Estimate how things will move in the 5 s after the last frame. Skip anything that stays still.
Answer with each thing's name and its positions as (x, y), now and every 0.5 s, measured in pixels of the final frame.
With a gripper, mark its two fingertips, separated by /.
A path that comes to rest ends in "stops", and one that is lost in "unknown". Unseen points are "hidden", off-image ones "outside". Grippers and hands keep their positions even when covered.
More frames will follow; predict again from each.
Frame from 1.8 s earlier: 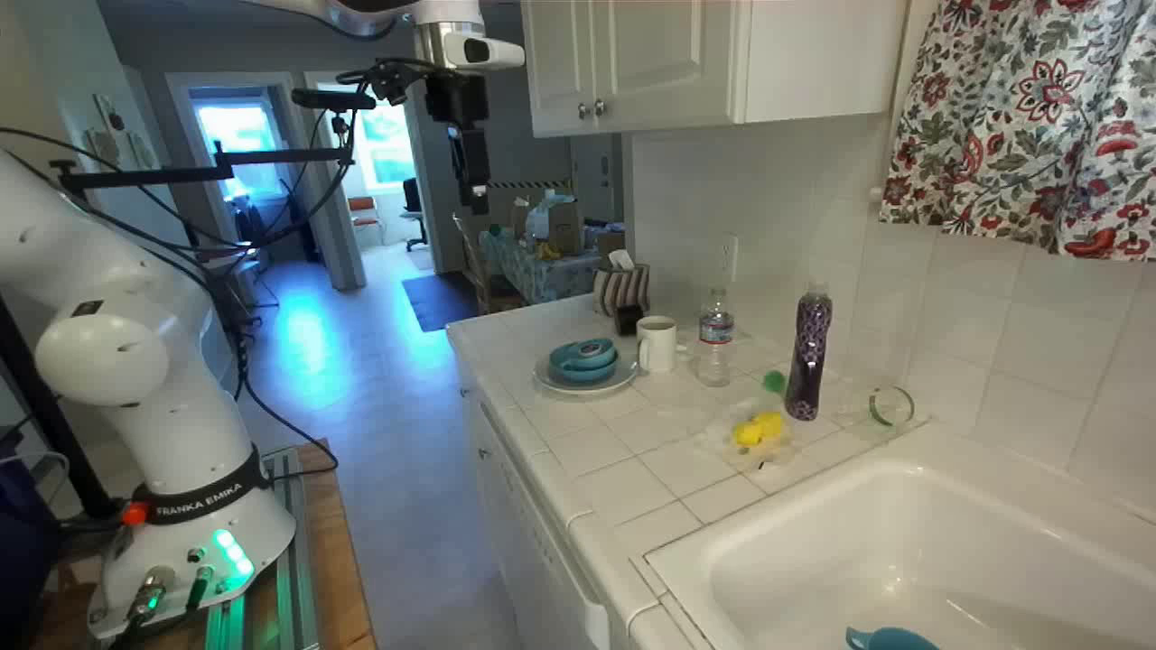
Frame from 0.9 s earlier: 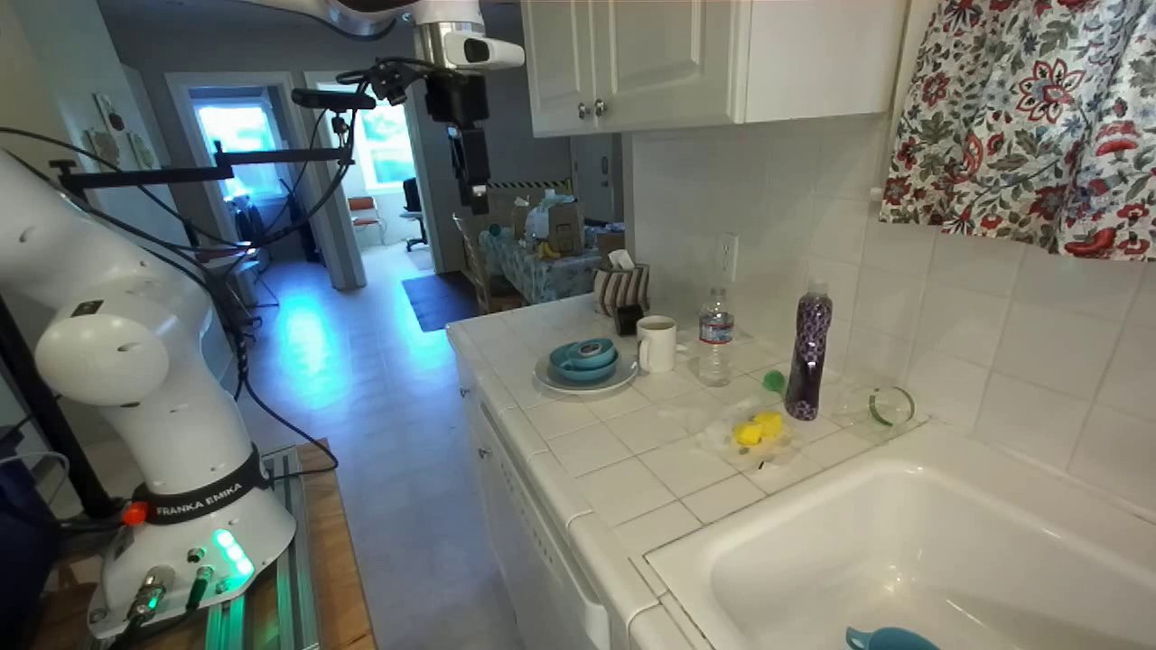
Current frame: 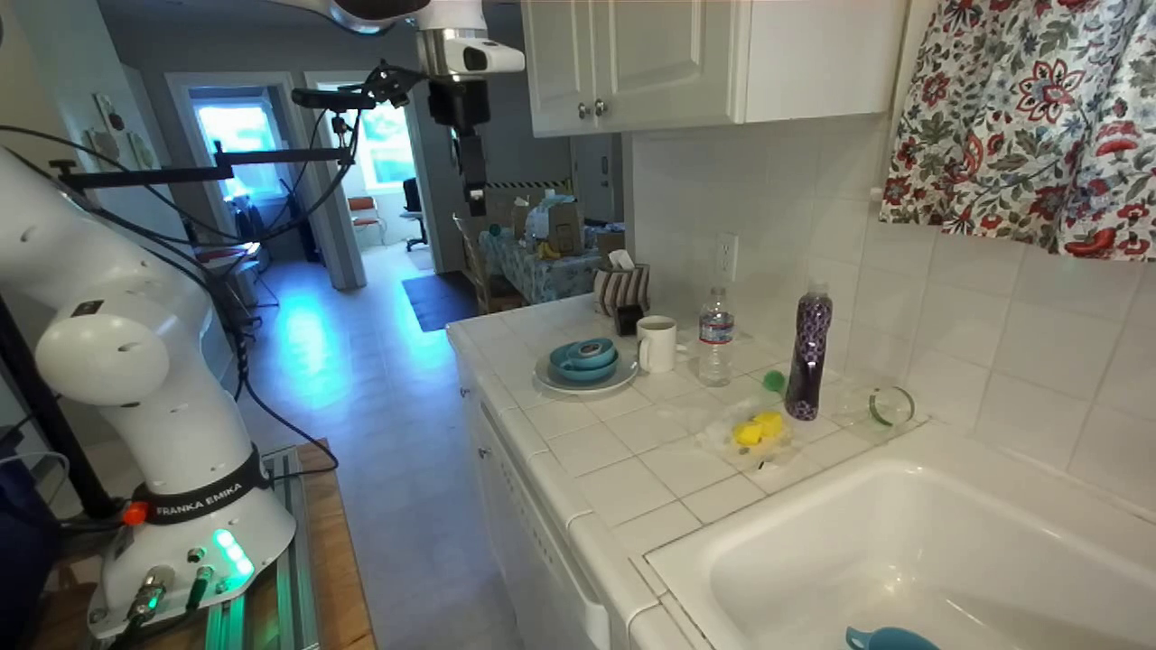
gripper: (481, 215)/(475, 202) (494, 216)/(499, 190) (543, 221)/(551, 188) (568, 256)/(574, 223) (573, 255)/(579, 222) (586, 266)/(591, 233) (612, 269)/(616, 236) (615, 270)/(614, 240) (617, 270)/(616, 240) (623, 267)/(618, 239) (626, 263)/(617, 238)

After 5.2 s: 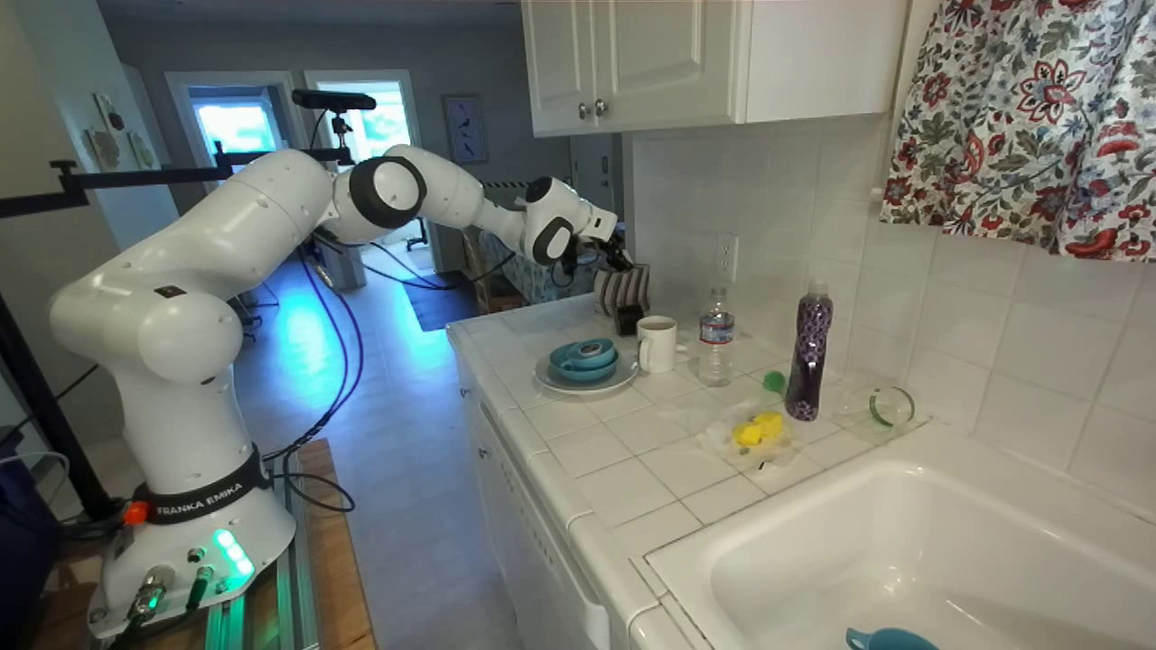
white tissue: (621, 260) (621, 260) (621, 260) (621, 260) (620, 259) (618, 258) (617, 256) (610, 250) (601, 241) (592, 233) (586, 224)
gripper: (631, 266)/(621, 241) (628, 264)/(617, 241) (623, 259)/(614, 243) (622, 258)/(620, 253) (619, 248)/(619, 248) (613, 250)/(613, 250) (611, 246)/(611, 245) (607, 228)/(607, 228) (585, 211)/(585, 211) (574, 192)/(574, 192) (564, 177)/(563, 177)

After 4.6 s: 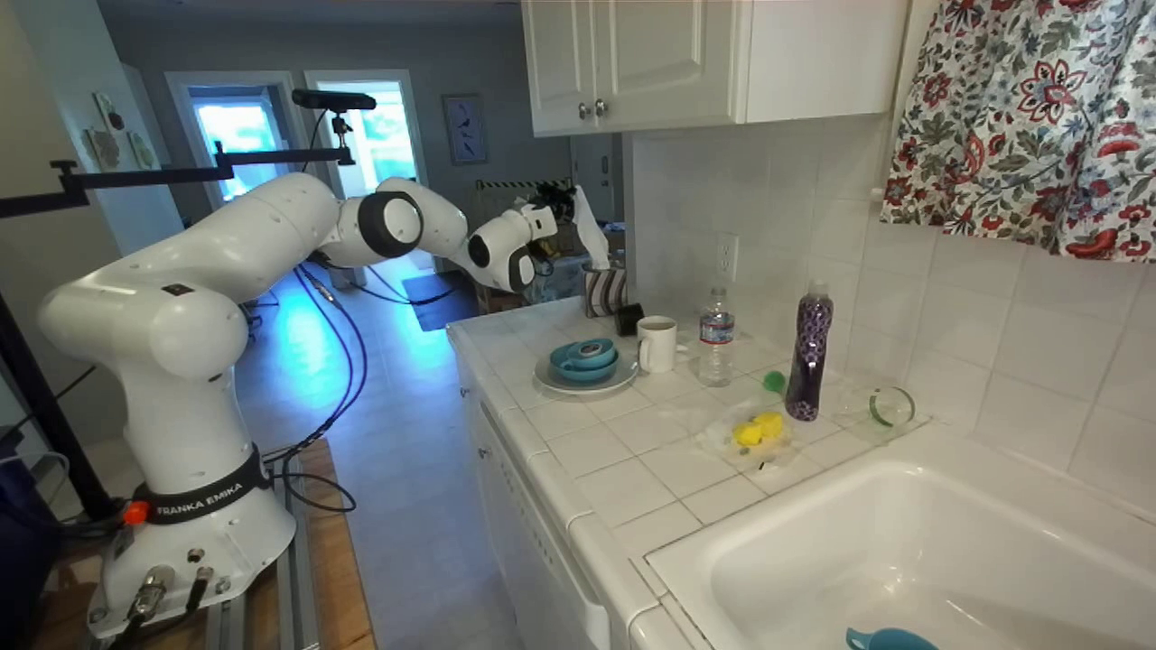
white tissue: (591, 231) (585, 222) (580, 213) (585, 231) (589, 248) (593, 259) (594, 256) (611, 261) (631, 297) (638, 326) (641, 351)
gripper: (572, 189)/(572, 188) (563, 175)/(562, 174) (563, 153)/(563, 153) (574, 176)/(574, 176) (580, 195)/(580, 195) (585, 205)/(585, 205) (590, 196)/(590, 196) (610, 193)/(610, 192) (624, 202)/(624, 202) (619, 267)/(619, 267) (631, 310)/(631, 309)

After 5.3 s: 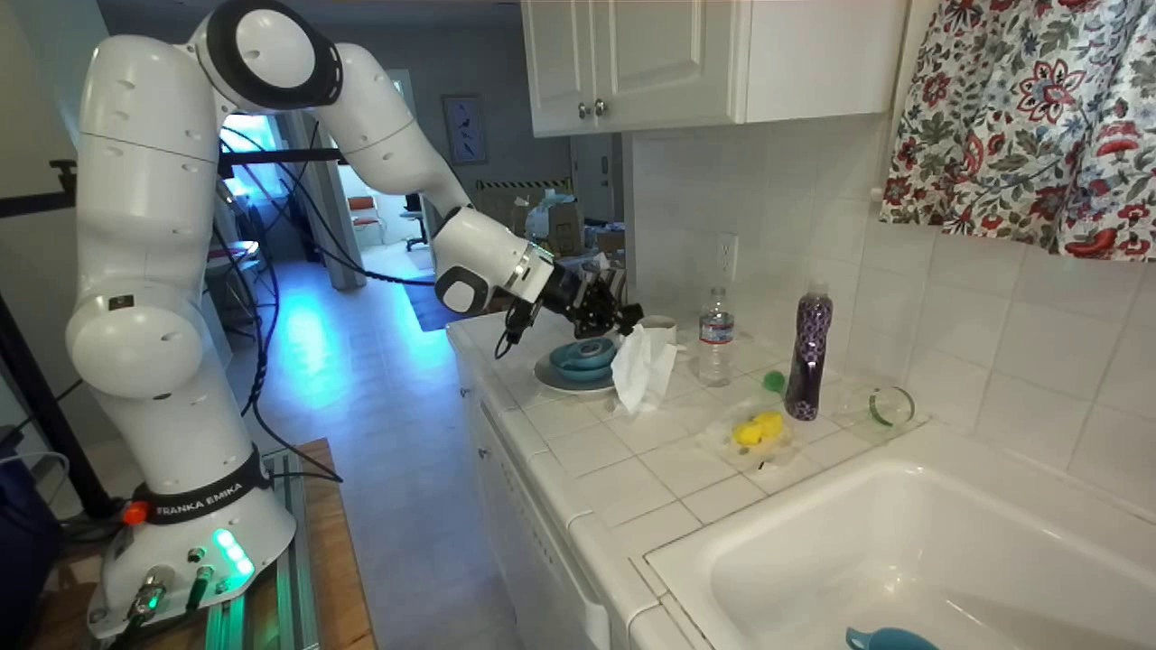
white tissue: (643, 368) (641, 370) (640, 372) (643, 376) (650, 389) (650, 391) (650, 395) stops
gripper: (631, 329)/(632, 329) (624, 338)/(624, 338) (623, 336)/(623, 336) (632, 344)/(632, 344) (645, 375)/(645, 374) (649, 384)/(649, 383) (652, 403)/(652, 403) (655, 411)/(655, 410) (659, 409)/(658, 399) (652, 411)/(651, 382) (651, 412)/(654, 388)

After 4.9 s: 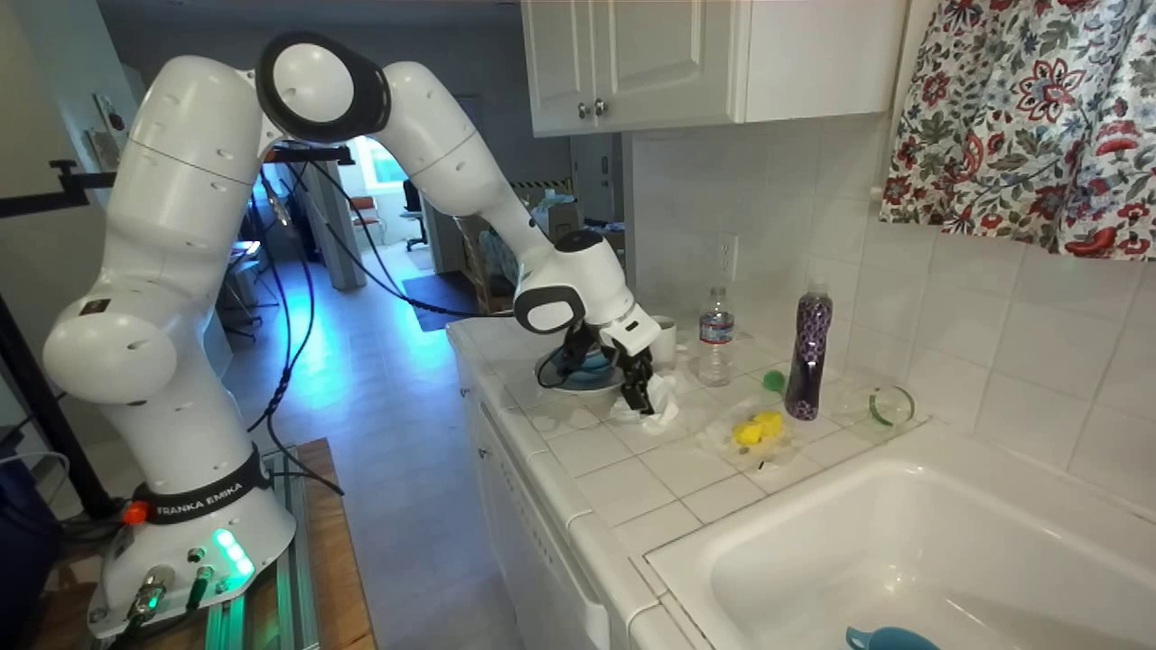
white tissue: (648, 403) (648, 403) (648, 403) (648, 403) (648, 402) (647, 401) (649, 419) (652, 439) (642, 442) (632, 421) (647, 412)
gripper: (650, 413)/(653, 386) (650, 411)/(656, 380) (683, 388)/(685, 351) (656, 413)/(662, 378) (653, 413)/(659, 379) (642, 414)/(645, 388) (651, 409)/(652, 400) (665, 444)/(665, 443) (637, 458)/(637, 457) (624, 421)/(624, 420) (643, 414)/(643, 414)

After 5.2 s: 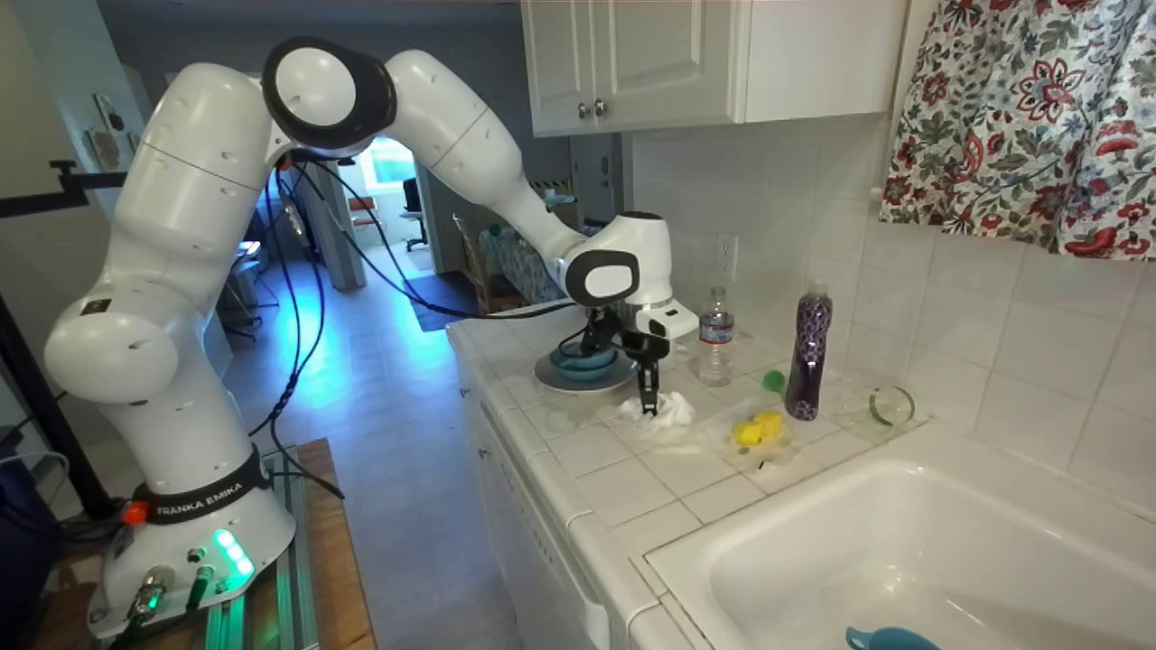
white tissue: (657, 412) (659, 434) (637, 429) (628, 413) (635, 397) (664, 382) (680, 372) (682, 370) (669, 380) (634, 399) (607, 412)
gripper: (652, 417)/(652, 416) (659, 445)/(659, 444) (632, 441)/(632, 440) (611, 420)/(611, 419) (635, 408)/(634, 408) (659, 393)/(659, 393) (681, 382)/(680, 382) (684, 381)/(683, 381) (670, 390)/(670, 390) (629, 413)/(629, 413) (602, 427)/(601, 427)

